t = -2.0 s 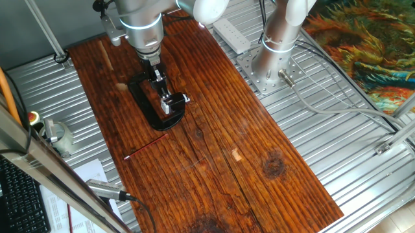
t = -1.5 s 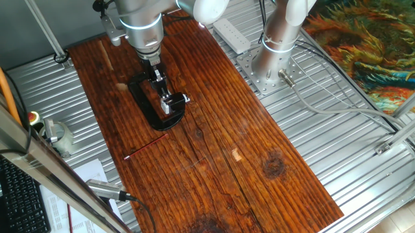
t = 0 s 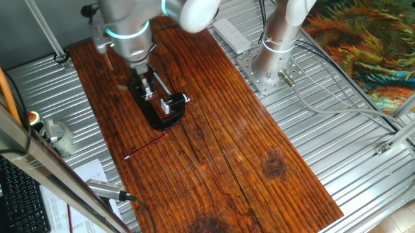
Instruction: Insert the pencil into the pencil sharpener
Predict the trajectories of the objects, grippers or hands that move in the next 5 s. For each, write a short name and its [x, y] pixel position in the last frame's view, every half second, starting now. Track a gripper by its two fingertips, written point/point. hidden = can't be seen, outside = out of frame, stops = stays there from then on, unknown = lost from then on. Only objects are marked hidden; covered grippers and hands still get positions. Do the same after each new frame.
robot gripper: [150, 99]/[147, 93] [146, 110]/[142, 103] [141, 121]/[138, 114] [141, 133]/[137, 126] [144, 142]/[141, 135] [146, 145]/[143, 138] [146, 145]/[143, 139] [145, 145]/[142, 139] [145, 145]/[142, 138] [148, 145]/[144, 139] [147, 149]/[143, 143]

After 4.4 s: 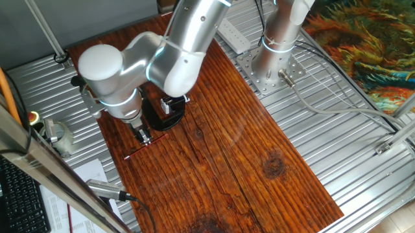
red pencil: [146, 146] [146, 146] [146, 146] [146, 146] [146, 146] [146, 146] [146, 146] [146, 146] [145, 145] [142, 140] [137, 130]
robot gripper: [148, 144]/[145, 138] [147, 148]/[144, 142] [145, 152]/[142, 146] [146, 152]/[143, 145] [145, 151]/[143, 145] [145, 150]/[143, 146] [145, 150]/[143, 146] [145, 150]/[143, 146] [144, 149]/[143, 145] [141, 144]/[140, 140] [136, 132]/[134, 129]

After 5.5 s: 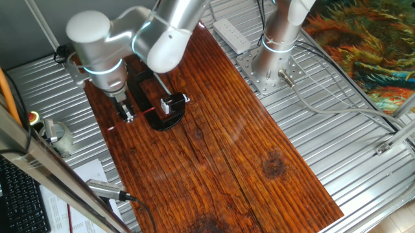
red pencil: [132, 119] [135, 119] [138, 119] [139, 119] [141, 118] [142, 118] [143, 117] [145, 116] [148, 116] [150, 115] [152, 114]
robot gripper: [130, 121]/[129, 118] [134, 121]/[133, 118] [137, 121]/[136, 118] [139, 121]/[138, 117] [141, 120]/[140, 117] [142, 120]/[141, 116] [143, 119]/[142, 116] [145, 118]/[144, 115] [148, 118]/[147, 115] [150, 117]/[149, 114] [152, 116]/[151, 113]

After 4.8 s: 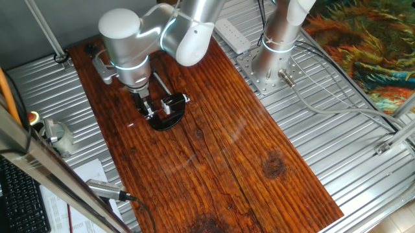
red pencil: [151, 115] [154, 113] [157, 112] stops
robot gripper: [151, 116]/[150, 113] [154, 115]/[153, 112] [157, 113]/[156, 110] [158, 113]/[157, 110] [158, 113]/[157, 110] [159, 113]/[158, 109] [159, 114]/[157, 108] [159, 116]/[154, 106] [155, 114]/[150, 104] [152, 109]/[147, 99] [156, 97]/[152, 87]

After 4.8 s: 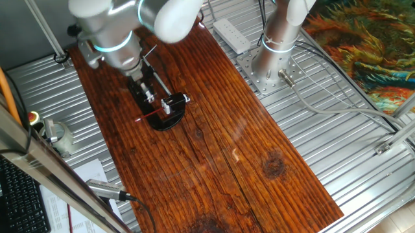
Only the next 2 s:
robot gripper: [152, 102]/[147, 93] [163, 89]/[158, 80] [166, 84]/[161, 74] stops

